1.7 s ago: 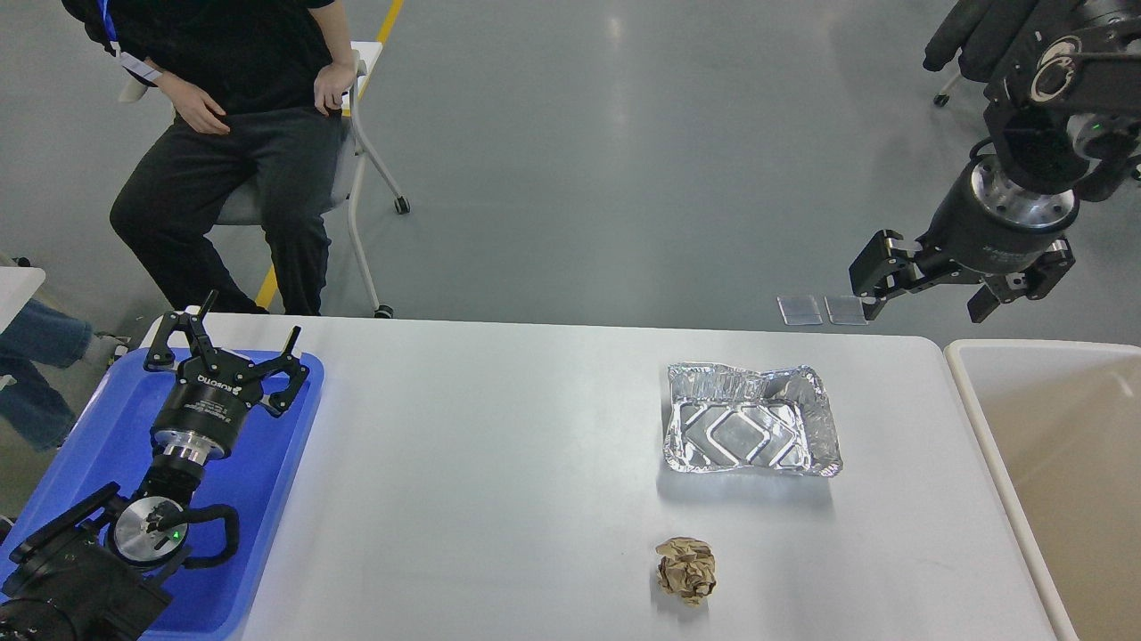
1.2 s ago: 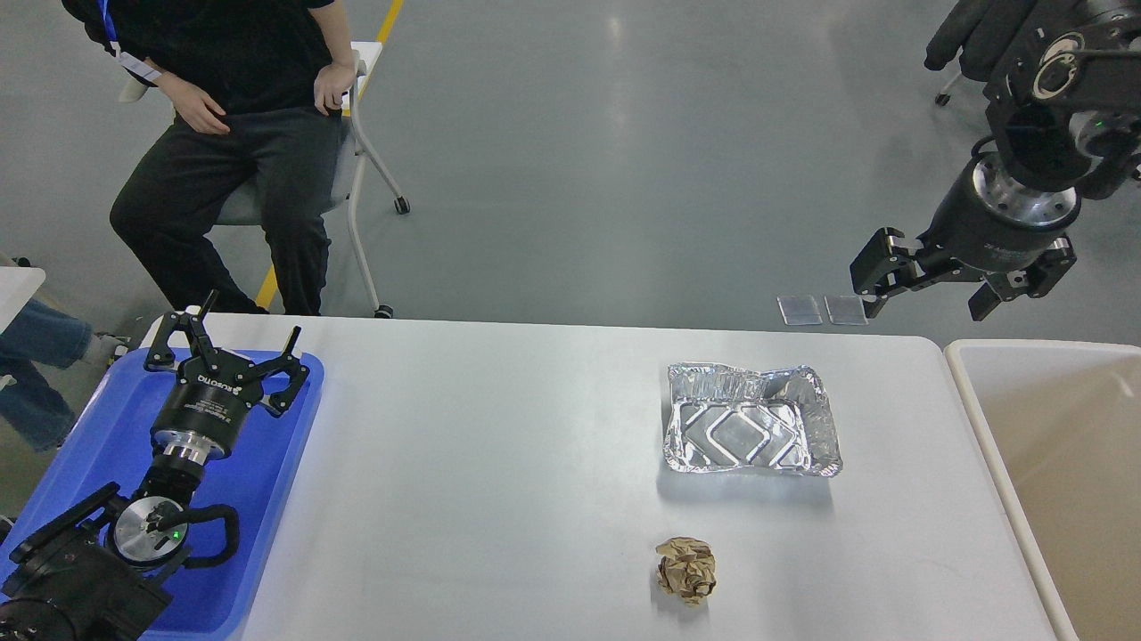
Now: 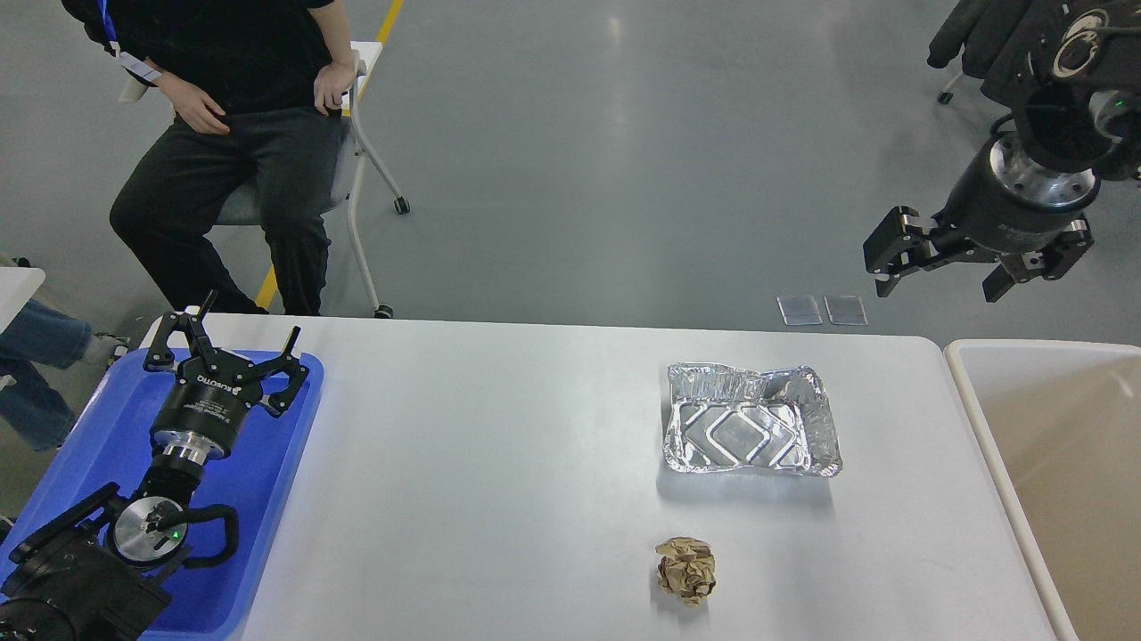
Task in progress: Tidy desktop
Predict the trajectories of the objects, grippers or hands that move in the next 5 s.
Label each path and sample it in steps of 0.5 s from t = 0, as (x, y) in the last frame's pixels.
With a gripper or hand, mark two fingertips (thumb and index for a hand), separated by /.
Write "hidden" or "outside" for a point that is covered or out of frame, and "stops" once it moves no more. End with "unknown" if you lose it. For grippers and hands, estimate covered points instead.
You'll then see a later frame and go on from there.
hand on the left: (226, 114)/(228, 130) (212, 109)/(216, 127) (196, 104)/(203, 124) (161, 93)/(170, 113) (123, 81)/(134, 101) (97, 75)/(108, 94) (85, 71)/(96, 90) (77, 70)/(90, 88) stops
hand on the right: (323, 112)/(333, 109) (321, 109)/(332, 106) (317, 106)/(327, 103) (279, 95)/(290, 91) (241, 82)/(252, 79) (210, 70)/(221, 69) (190, 62)/(200, 60) (176, 57)/(187, 54) stops
robot's right gripper: (877, 281)/(974, 288) (889, 268)/(989, 274) (872, 266)/(970, 271) (869, 273)/(967, 278) (847, 289)/(941, 299) (840, 317)/(931, 326) (822, 347)/(906, 356) (797, 362)/(874, 368) (793, 371)/(863, 388) (788, 392)/(854, 411) (798, 396)/(852, 410)

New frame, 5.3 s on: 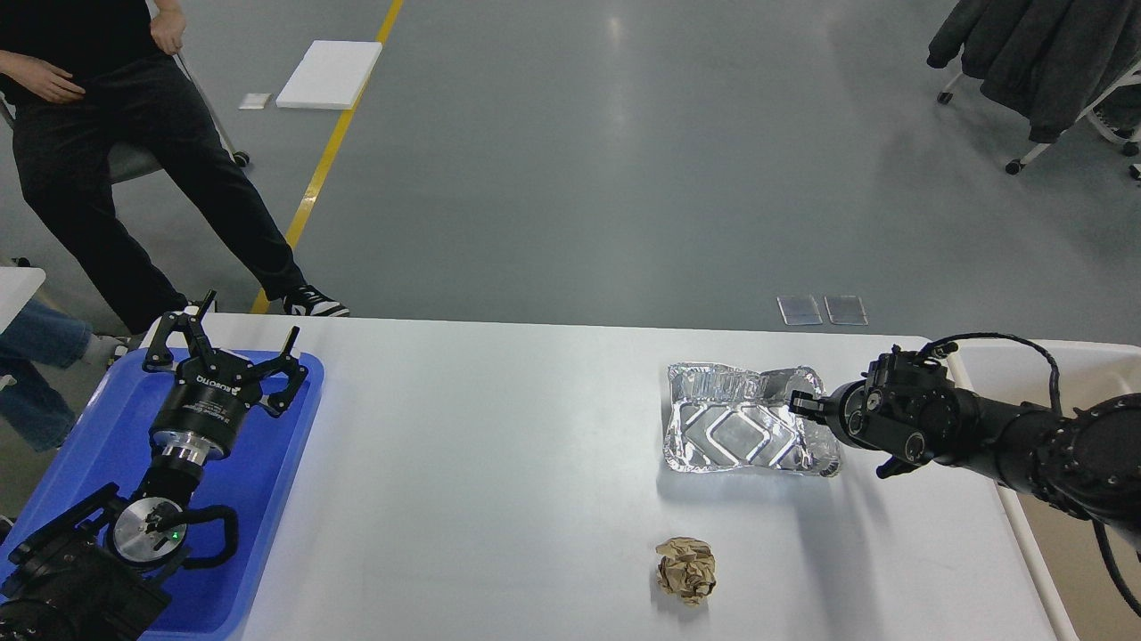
aluminum foil tray: (749, 420) (743, 411) (735, 389) (758, 359) (779, 316) (793, 274) (813, 269) (919, 275) (1080, 305) (1139, 361) (1139, 412)
robot's right gripper: (811, 405)/(830, 409) (809, 414)/(809, 414) (807, 390)/(807, 390) (832, 352)/(832, 352) (849, 293)/(849, 293) (865, 242)/(865, 242) (882, 237)/(882, 237) (997, 255)/(997, 255) outside outside outside

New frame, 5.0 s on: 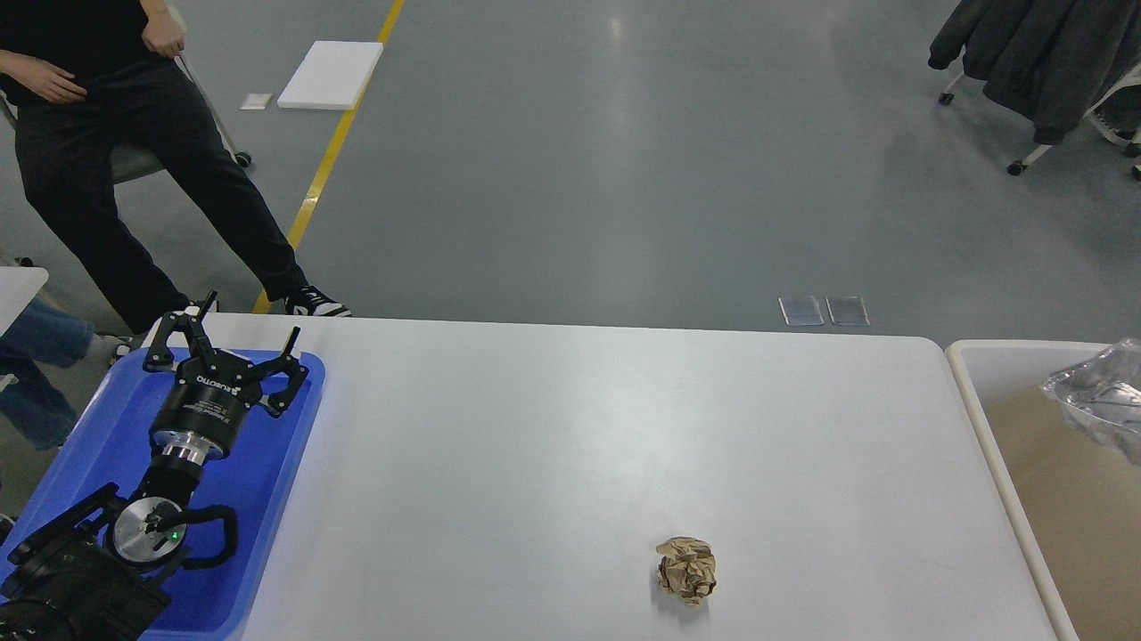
aluminum foil tray: (1139, 410) (1134, 445) (1110, 475) (1079, 509) (1014, 551) hidden hidden hidden hidden hidden hidden
hand on the right: (164, 53)/(177, 53) outside outside outside outside outside outside outside (135, 167)/(127, 178) stops
robot's right gripper: outside outside outside outside outside outside outside (1080, 256)/outside (976, 245)/(1058, 275) (882, 257)/(973, 267) (852, 276)/(946, 278)

